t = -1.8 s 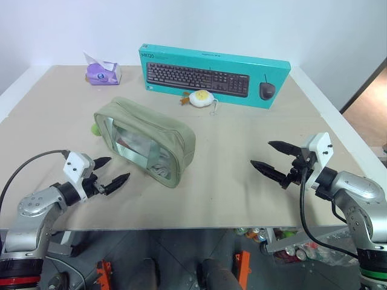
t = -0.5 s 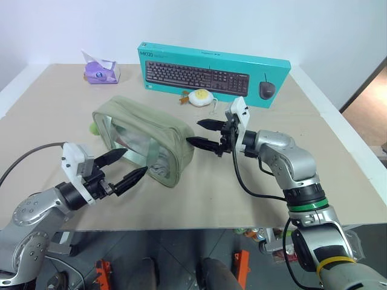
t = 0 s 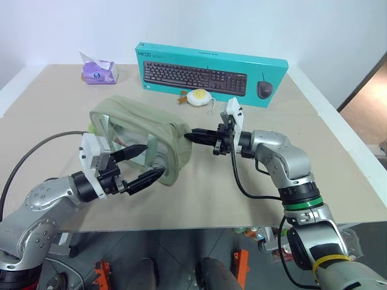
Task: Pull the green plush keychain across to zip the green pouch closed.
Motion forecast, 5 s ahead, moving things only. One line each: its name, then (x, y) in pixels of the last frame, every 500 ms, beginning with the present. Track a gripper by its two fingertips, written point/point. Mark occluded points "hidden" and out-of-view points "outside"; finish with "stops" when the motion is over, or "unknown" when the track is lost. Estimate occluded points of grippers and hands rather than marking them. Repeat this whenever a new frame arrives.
green pouch with clear window: (141, 139) (166, 136) (190, 130) (190, 130) (190, 130) (190, 131) (202, 134) (222, 135) stops
green plush keychain: (95, 129) (119, 132) (140, 130) (138, 130) (139, 130) (139, 130) (150, 135) (166, 142) stops
left gripper: (148, 146)/(165, 169) (155, 146)/(171, 169) (161, 149)/(177, 172) (164, 148)/(180, 173) (166, 150)/(180, 174) (167, 150)/(180, 175) (167, 150)/(180, 174) (166, 150)/(180, 174) (164, 147)/(178, 170) (165, 140)/(180, 161) (166, 139)/(182, 160)
right gripper: (190, 130)/(184, 135) (216, 119)/(209, 126) (240, 106)/(236, 121) (256, 117)/(245, 139) (243, 123)/(232, 138) (233, 128)/(223, 137) (246, 130)/(238, 136) (270, 127)/(261, 134) (268, 127)/(260, 134) (267, 127)/(259, 134) (268, 123)/(256, 146)

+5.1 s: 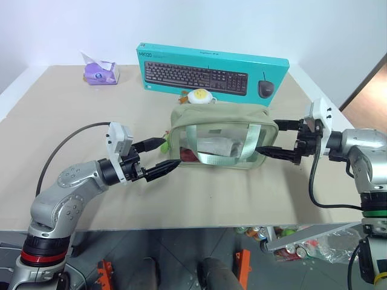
green pouch with clear window: (222, 136) (223, 137) (223, 137) (223, 137) (224, 137) (224, 138) (224, 137) (225, 137) (225, 137) (226, 136) (230, 135)
green plush keychain: (166, 143) (167, 144) (168, 142) (168, 140) (170, 138) (171, 136) (171, 132) (170, 129) (171, 126) (178, 96) (205, 77)
left gripper: (166, 140)/(182, 160) (168, 141)/(183, 162) (154, 136)/(169, 152) (150, 134)/(165, 147) (156, 134)/(166, 146) (162, 135)/(167, 145) (168, 133)/(173, 143) (172, 132)/(175, 142) (172, 129)/(174, 134) (178, 101)/(180, 105) (206, 85)/(209, 89)
right gripper: (268, 122)/(255, 149) (268, 124)/(262, 136) (268, 125)/(262, 134) (269, 126)/(263, 133) (269, 126)/(263, 134) (270, 127)/(264, 134) (271, 127)/(264, 134) (272, 127)/(266, 135) (272, 127)/(266, 134) (273, 127)/(267, 134) (278, 126)/(271, 133)

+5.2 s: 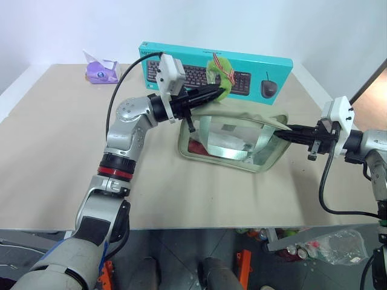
green pouch with clear window: (232, 135) (233, 138) (232, 137) (233, 138) (232, 138) (229, 139) (221, 144) (221, 146) (220, 147) (215, 146) (216, 144)
green plush keychain: (221, 77) (217, 98) (216, 98) (215, 98) (211, 101) hidden (192, 120) hidden hidden hidden (193, 121)
left gripper: (223, 86)/(225, 90) (213, 106)/(215, 116) (200, 98)/(206, 128) (176, 110)/(188, 131) (192, 118)/(199, 125) (189, 123)/(193, 126) (181, 133)/(186, 137) (182, 133)/(186, 137) (182, 132)/(187, 136) (179, 129)/(184, 133) (180, 129)/(185, 132)
right gripper: (280, 126)/(273, 133) (279, 128)/(273, 135) (279, 127)/(273, 134) (279, 128)/(272, 135) (279, 127)/(272, 135) (280, 117)/(270, 133) (233, 84)/(221, 109) (213, 100)/(213, 120) (194, 114)/(204, 130) (186, 119)/(192, 128) (189, 119)/(190, 122)

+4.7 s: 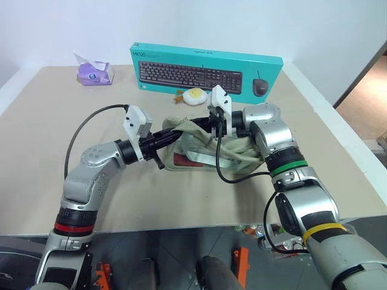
green pouch with clear window: (215, 144) (217, 144) (225, 144) (226, 147) (224, 146) (222, 145) (221, 146) (223, 145) (223, 142) (221, 137) (218, 132)
green plush keychain: hidden (193, 121) (199, 120) hidden hidden hidden (192, 123) (192, 114) (197, 105) (212, 96) (256, 107)
left gripper: (179, 128)/(183, 132) (181, 129)/(186, 133) (183, 132)/(187, 136) (184, 133)/(189, 137) (183, 134)/(187, 137) (182, 134)/(186, 138) (182, 134)/(186, 138) (181, 132)/(185, 136) (181, 128)/(185, 131) (179, 121)/(182, 125) (178, 118)/(181, 122)
right gripper: (186, 121)/(188, 125) (190, 117)/(191, 120) (207, 111)/(206, 117) (213, 121)/(212, 129) (203, 116)/(204, 124) (193, 112)/(195, 120) (187, 115)/(186, 118) (192, 101)/(191, 105) (203, 92)/(201, 96) (226, 86)/(224, 90) (266, 94)/(264, 97)

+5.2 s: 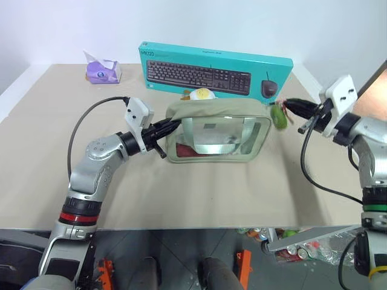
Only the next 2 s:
green plush keychain: (279, 116) (277, 136) (272, 137) (268, 138) (265, 138)
left gripper: (178, 118)/(181, 121) (179, 122)/(183, 126) (166, 117)/(175, 124) (152, 112)/(167, 123) (131, 123)/(151, 135)
right gripper: (286, 100)/(284, 103) (288, 124)/(285, 126) (289, 129)/(280, 136) (290, 133)/(274, 146) (286, 149)/(266, 167)

